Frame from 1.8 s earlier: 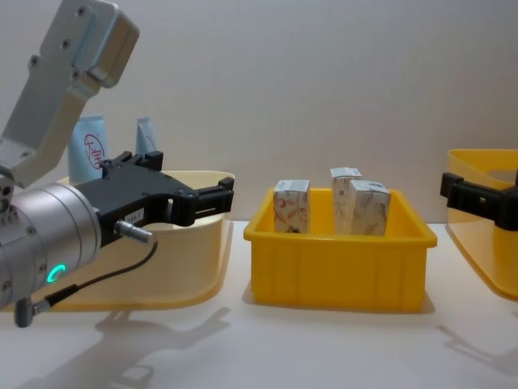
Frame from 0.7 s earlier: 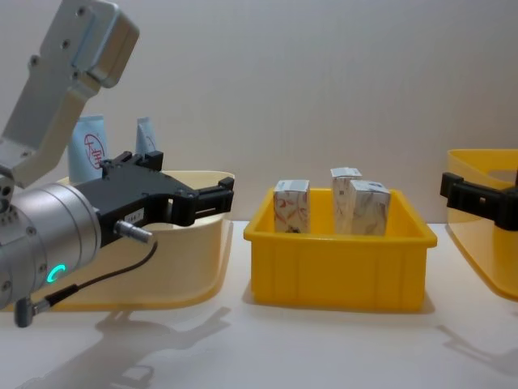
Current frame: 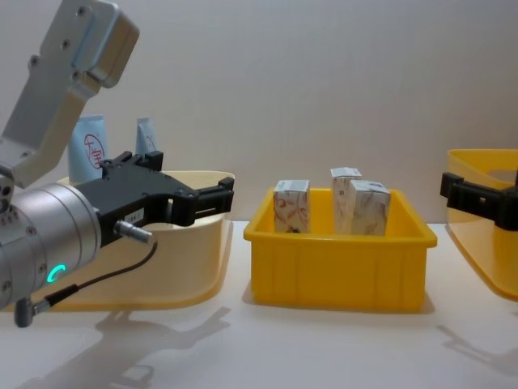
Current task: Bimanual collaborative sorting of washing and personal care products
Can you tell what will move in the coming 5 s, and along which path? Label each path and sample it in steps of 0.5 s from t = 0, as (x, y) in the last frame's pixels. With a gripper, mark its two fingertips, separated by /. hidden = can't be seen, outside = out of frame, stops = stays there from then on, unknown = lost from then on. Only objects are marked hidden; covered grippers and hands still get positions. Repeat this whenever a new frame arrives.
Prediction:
blue and white cleanser tube: (151, 185) (151, 185) (151, 185) (151, 185) (151, 185) (151, 185) (151, 185) (151, 184) (157, 182) (163, 167) (172, 148)
left gripper: (158, 160)/(229, 193) (158, 160)/(229, 193) (152, 162)/(223, 192) (138, 163)/(209, 189) (122, 160)/(192, 178) (126, 160)/(193, 172) (134, 171)/(199, 181) (141, 182)/(194, 190) (159, 186)/(179, 191) (165, 166)/(183, 171) (175, 142)/(192, 145)

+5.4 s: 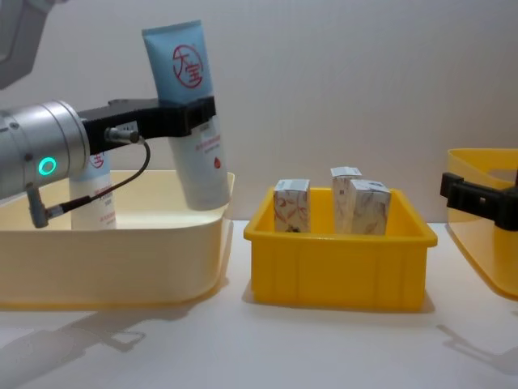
blue and white cleanser tube: (190, 116) (229, 91) (276, 83) (323, 99) (341, 106) (347, 108) (348, 109) (349, 109) (348, 109) (347, 109) (343, 109)
left gripper: (197, 108)/(213, 107) (232, 85)/(252, 81) (278, 76)/(302, 70) (325, 85)/(351, 79) (344, 90)/(370, 85) (350, 92)/(376, 87) stops
right gripper: (445, 185)/(516, 177) (445, 185)/(516, 177) (445, 185)/(516, 177) (446, 183)/(516, 176) (456, 173)/(516, 168) (472, 151)/(516, 150) (463, 135)/(502, 135) (426, 139)/(461, 135) (382, 153)/(417, 140) (334, 164)/(373, 145) (304, 167)/(344, 148)

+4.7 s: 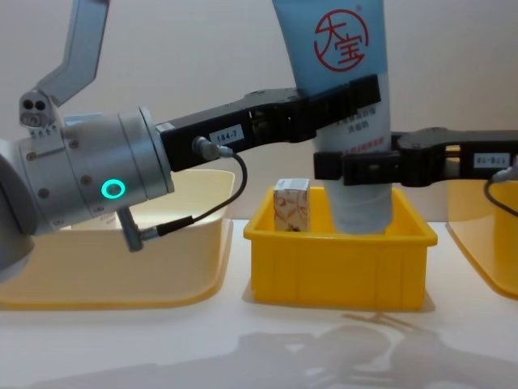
blue and white cleanser tube: (346, 109) (342, 109) (341, 109) (333, 110) (369, 109) (422, 105) (474, 85) (508, 51) hidden hidden hidden
left gripper: (352, 92)/(378, 88) (350, 92)/(376, 88) (350, 92)/(382, 88) (340, 86)/(397, 89) stops
right gripper: (316, 166)/(356, 147) (297, 167)/(337, 148) (292, 168)/(316, 155) (291, 166)/(314, 155) (327, 164)/(348, 154) (376, 158)/(395, 149) (428, 135)/(449, 129) (477, 95)/(497, 94) outside outside outside

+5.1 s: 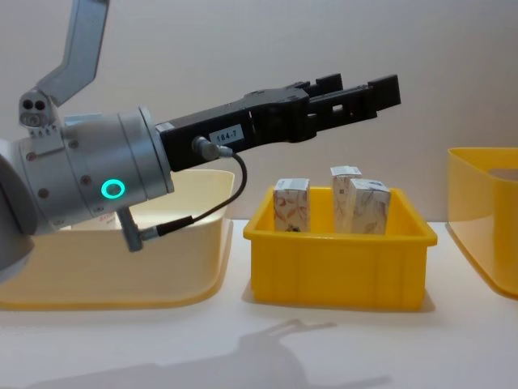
left gripper: (340, 86)/(398, 90) (340, 86)/(398, 90) (340, 86)/(398, 90) (340, 86)/(398, 90) (331, 96)/(390, 103) (300, 125)/(361, 137) (261, 147)/(325, 165) (218, 158)/(285, 182) (174, 161)/(243, 192) (159, 160)/(230, 193) (158, 160)/(229, 193)
right gripper: outside outside outside (516, 119)/(516, 120) (510, 125)/(516, 125) (479, 153)/(516, 150) (451, 178)/(516, 173) (441, 182)/(515, 175) (432, 176)/(506, 168) (412, 171)/(484, 163) (385, 177)/(455, 169)

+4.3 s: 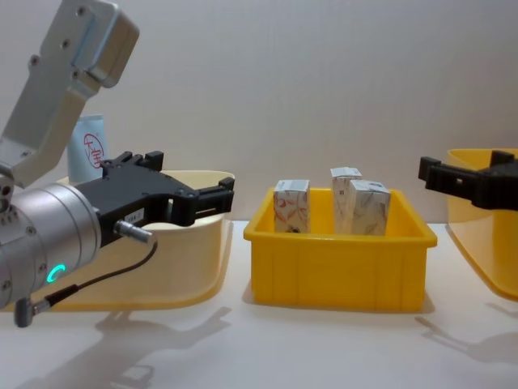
white leaf-patterned carton: (365, 227) (365, 227) (365, 227) (365, 227) (364, 227) (363, 226) (360, 222) (370, 169) (416, 94) (510, 57) hidden
right gripper: (422, 169)/(495, 161) (396, 174)/(466, 166) (369, 180)/(438, 172) (346, 188)/(412, 179) (337, 197)/(400, 190) (332, 204)/(387, 199) (341, 199)/(374, 195) (352, 146)/(385, 142) (400, 71)/(433, 67) (497, 31)/(516, 28) outside

